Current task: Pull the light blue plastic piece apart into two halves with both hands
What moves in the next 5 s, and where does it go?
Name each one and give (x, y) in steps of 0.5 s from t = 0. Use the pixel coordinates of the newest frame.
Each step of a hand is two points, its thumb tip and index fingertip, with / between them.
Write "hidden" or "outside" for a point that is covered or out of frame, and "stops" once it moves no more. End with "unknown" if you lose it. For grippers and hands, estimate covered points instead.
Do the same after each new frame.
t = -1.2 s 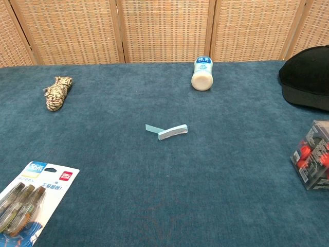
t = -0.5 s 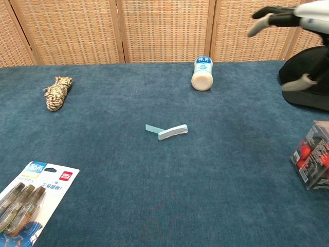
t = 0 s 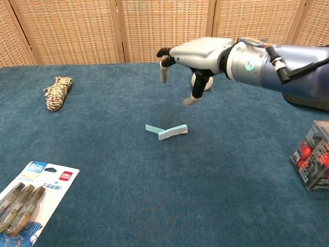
light blue sticky note pad: (173, 132) (173, 132) (173, 132) (173, 133) (171, 131) (163, 123) (157, 115) (150, 111) (151, 110) (154, 109) (156, 108)
thin light blue strip: (156, 129) (156, 129) (156, 129) (157, 128) (155, 124) (145, 117) (139, 109) (132, 104) (133, 103) (136, 102) (137, 102)
left robot hand: outside outside outside outside outside outside (33, 66)/(49, 25) (87, 77)/(97, 54) (105, 94)/(108, 80) (119, 98)/(120, 90) (126, 99)/(126, 93)
right robot hand: (184, 102)/(164, 82) (180, 121)/(169, 111) (181, 132)/(175, 126) (184, 133)/(180, 128) (182, 130)/(179, 126) (174, 122)/(173, 118) (168, 115)/(167, 110) (161, 112)/(161, 107) (163, 110)/(162, 106) (165, 109)/(165, 104) (167, 108)/(167, 103)

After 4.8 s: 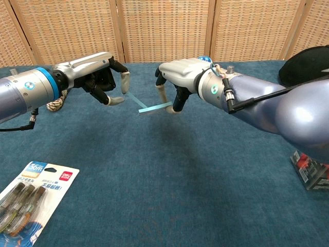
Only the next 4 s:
light blue sticky note pad: (155, 108) (157, 107) (158, 106) (159, 105) (162, 103) (169, 101) (181, 109) (188, 119) (188, 119)
thin light blue strip: (137, 101) (138, 101) (140, 100) (142, 99) (144, 97) (122, 91) (75, 99) (61, 120) (61, 120)
left robot hand: (123, 99)/(124, 93) (127, 97)/(127, 92) (129, 95)/(130, 90) (134, 96)/(135, 91) (139, 95)/(140, 92) (116, 90)/(117, 87) (61, 89)/(68, 66) (33, 97)/(49, 46) outside
right robot hand: (166, 109)/(166, 104) (168, 107)/(168, 103) (169, 106)/(169, 102) (171, 105)/(170, 101) (174, 104)/(173, 99) (181, 102)/(180, 97) (194, 104)/(185, 84) (232, 86)/(214, 39) (275, 57)/(260, 0)

